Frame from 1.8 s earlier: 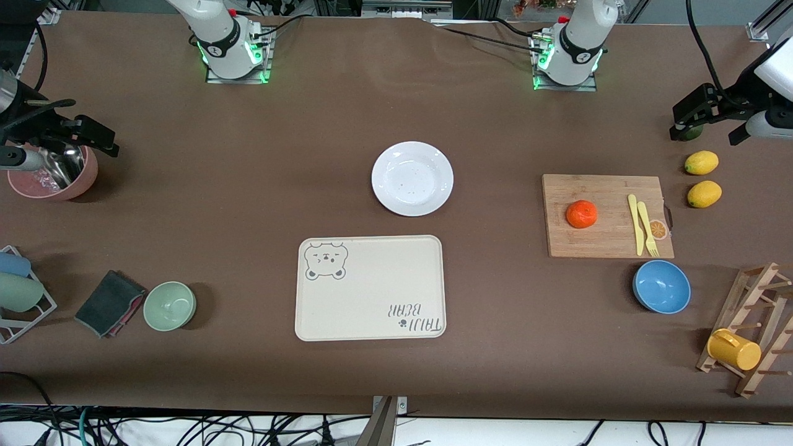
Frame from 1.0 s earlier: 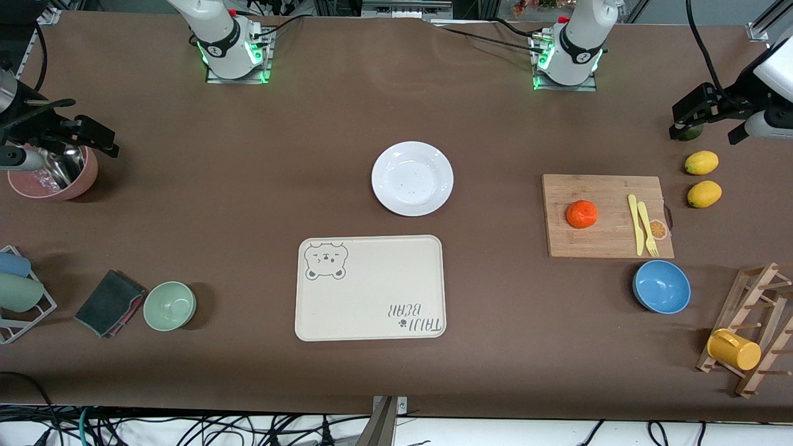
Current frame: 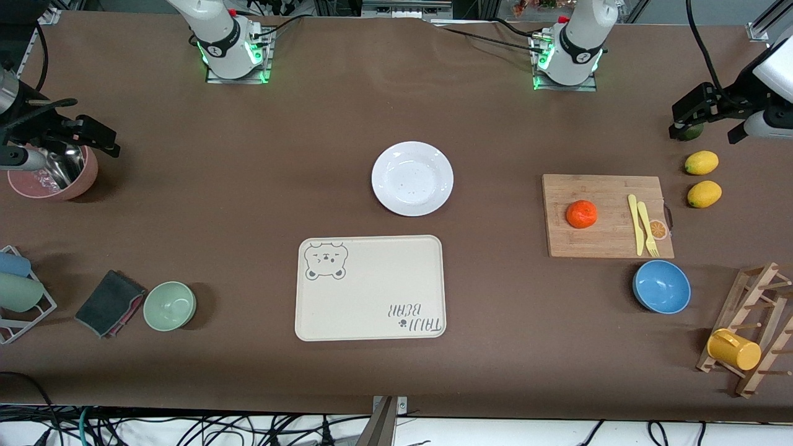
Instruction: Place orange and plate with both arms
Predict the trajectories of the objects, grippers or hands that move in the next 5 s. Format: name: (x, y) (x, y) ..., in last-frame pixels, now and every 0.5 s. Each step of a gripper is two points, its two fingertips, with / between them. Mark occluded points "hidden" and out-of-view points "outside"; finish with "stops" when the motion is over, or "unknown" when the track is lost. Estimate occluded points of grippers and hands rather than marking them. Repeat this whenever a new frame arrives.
robot's left gripper: (673, 133)/(727, 138) (673, 133)/(727, 138) (670, 131)/(723, 136) (668, 131)/(720, 136) (668, 131)/(720, 136) (644, 157)/(690, 161) (616, 185)/(656, 187) (589, 199)/(625, 199) (575, 209)/(608, 205) (568, 218)/(599, 213) (569, 220)/(592, 216)
robot's right gripper: (66, 151)/(115, 153) (67, 150)/(116, 151) (69, 149)/(118, 150) (82, 149)/(131, 149) (83, 148)/(132, 148) (83, 148)/(132, 147) (87, 148)/(135, 147) stops

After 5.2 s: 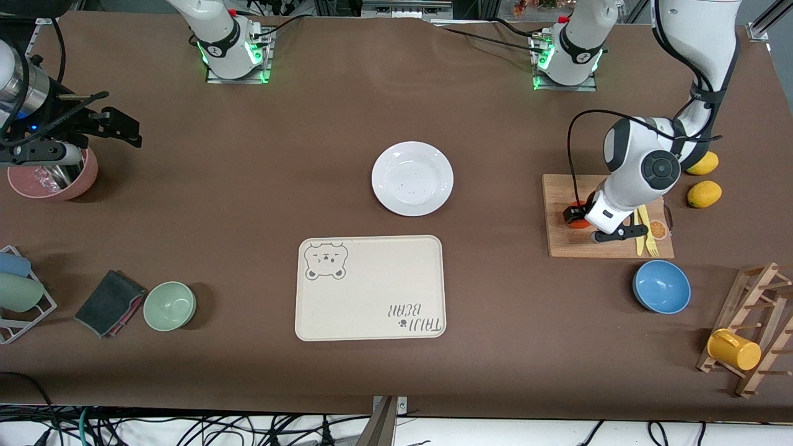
orange: (580, 214) (555, 208) (487, 183) (439, 169) (420, 169) (413, 172) stops
robot's left gripper: (569, 219)/(592, 216) (543, 212)/(567, 210) (473, 185)/(497, 184) (430, 170)/(453, 168) (401, 168)/(423, 165) (404, 174)/(426, 170) (401, 181)/(430, 175) (443, 191)/(474, 180) (518, 187)/(549, 175) (593, 148)/(636, 138) (668, 133)/(713, 122)
robot's right gripper: (88, 144)/(137, 143) (88, 144)/(137, 142) (88, 144)/(137, 142) (88, 144)/(137, 142) (88, 143)/(137, 142) (88, 143)/(137, 142) (92, 140)/(140, 139) (163, 136)/(201, 128) (257, 178)/(279, 172) (331, 187)/(350, 178) (347, 183)/(365, 173)

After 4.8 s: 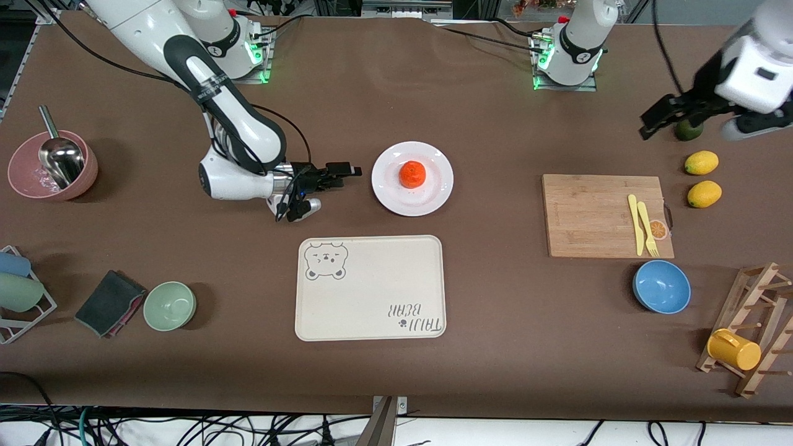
orange: (413, 175) (413, 175) (413, 175) (413, 180) (414, 190) (380, 236) (362, 267) (368, 272) stops
white plate: (413, 178) (413, 178) (413, 178) (413, 185) (414, 195) (379, 241) (361, 272) (363, 277) stops
robot's left gripper: (643, 135)/(687, 124) (664, 153)/(710, 141) stops
robot's right gripper: (342, 182)/(360, 172) (358, 183)/(375, 173) (376, 181)/(386, 174) (382, 180)/(385, 178) (383, 189)/(384, 189) (353, 236)/(353, 235) (330, 265)/(331, 265) (333, 266)/(338, 262) (302, 268)/(320, 258) (228, 255)/(256, 241) (159, 221)/(196, 213)

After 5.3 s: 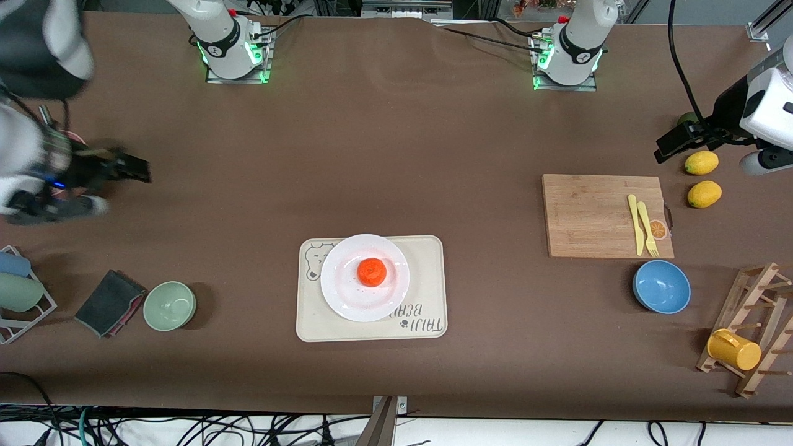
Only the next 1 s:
robot's right gripper: (98, 184)/(144, 178) (53, 172)/(103, 172) (62, 147)/(111, 150)

